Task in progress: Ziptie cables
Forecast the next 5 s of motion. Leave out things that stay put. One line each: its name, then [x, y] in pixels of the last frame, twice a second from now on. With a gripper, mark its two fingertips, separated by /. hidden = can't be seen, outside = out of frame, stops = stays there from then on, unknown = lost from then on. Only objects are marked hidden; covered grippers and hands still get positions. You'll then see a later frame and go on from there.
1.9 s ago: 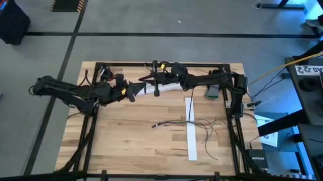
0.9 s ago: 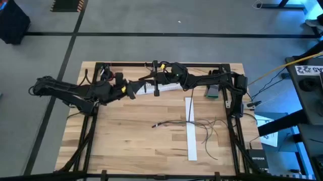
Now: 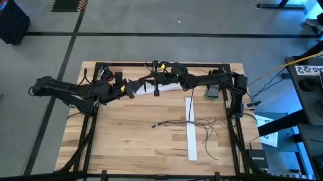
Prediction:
black zip tie: [145, 84] [146, 85] [146, 85] [146, 86] [145, 86] [144, 86] [143, 86] [141, 92] [139, 94] [137, 94] [136, 94]
left gripper: [145, 79]/[145, 81] [146, 80]/[146, 81] [147, 80]/[147, 81] [147, 80]/[147, 82] [147, 81]/[147, 82] [145, 80]/[145, 82] [143, 79]/[143, 81] [141, 85]/[141, 86] [139, 88]/[139, 89] stops
right gripper: [138, 79]/[138, 80] [138, 79]/[138, 80] [138, 79]/[138, 80] [138, 79]/[138, 80] [138, 78]/[138, 79] [139, 78]/[139, 79] [139, 77]/[139, 79] [143, 84]/[143, 85] [147, 85]/[147, 86] [152, 81]/[151, 84] [153, 92]/[153, 96]

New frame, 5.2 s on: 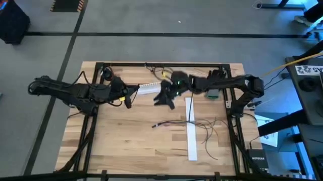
black zip tie: [136, 94] [139, 92] [140, 89] [140, 90] [141, 94] [143, 98] [142, 97] [141, 94] [140, 87] [139, 79] [139, 77]
left gripper: [139, 86]/[139, 87] [141, 83]/[141, 85] [142, 83]/[142, 85] [143, 84]/[143, 85] [147, 92]/[147, 93] [150, 99]/[150, 101] [150, 100]/[150, 102] [150, 101]/[150, 102] [150, 98]/[150, 100] [141, 84]/[141, 86] [139, 79]/[139, 81]
right gripper: [153, 100]/[154, 105] [150, 97]/[151, 100] [149, 96]/[149, 100] [149, 99]/[149, 101] [144, 97]/[144, 98] [138, 94]/[139, 96] [138, 94]/[139, 96] [139, 96]/[139, 97] [137, 87]/[137, 89] [134, 72]/[135, 73] [133, 67]/[133, 68]

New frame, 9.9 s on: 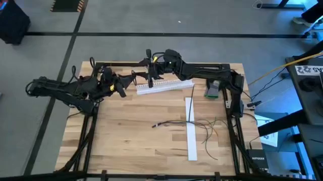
black zip tie: [134, 78] [134, 78] [134, 78] [135, 78] [138, 81] [139, 82] [138, 81] [141, 77] [141, 77] [142, 80] [142, 83]
left gripper: [136, 74]/[136, 76] [136, 74]/[136, 76] [136, 74]/[136, 76] [137, 75]/[137, 77] [140, 77]/[140, 79] [141, 77]/[141, 79] [141, 78]/[141, 79] [140, 80]/[140, 81] [139, 82]/[139, 84] stops
right gripper: [134, 65]/[134, 74] [139, 62]/[140, 71] [143, 59]/[146, 68] [138, 69]/[140, 78] [136, 69]/[138, 77] [138, 75]/[138, 76] [141, 71]/[141, 73] [145, 68]/[145, 69] [146, 62]/[147, 65] [156, 57]/[155, 63] [165, 52]/[164, 61]

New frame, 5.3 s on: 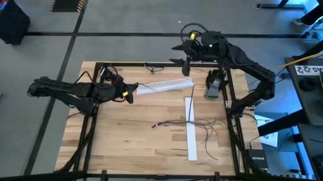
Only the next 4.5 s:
black zip tie: [142, 85] [145, 93] [148, 102] [150, 110] [155, 104] [159, 98] [161, 94] [166, 98] [167, 100] [169, 103]
bundle of thin cables: [193, 127] [193, 127] [193, 127] [193, 127] [189, 119] [186, 111] stops
left gripper: [138, 84]/[138, 86] [141, 92]/[141, 93] [143, 99]/[143, 100] [145, 106]/[145, 108] [150, 100]/[150, 102] [154, 94]/[154, 96] [156, 90]/[156, 93] [161, 94]/[161, 96] [162, 98]/[162, 99] [166, 100]/[166, 102]
right gripper: [171, 48]/[169, 59] [167, 73]/[165, 82] [163, 98]/[162, 104] [158, 122]/[158, 126] [161, 108]/[161, 111] [163, 94]/[163, 96] [164, 93]/[164, 94] [160, 96]/[161, 98] [162, 98]/[163, 99] [164, 101]/[164, 103]

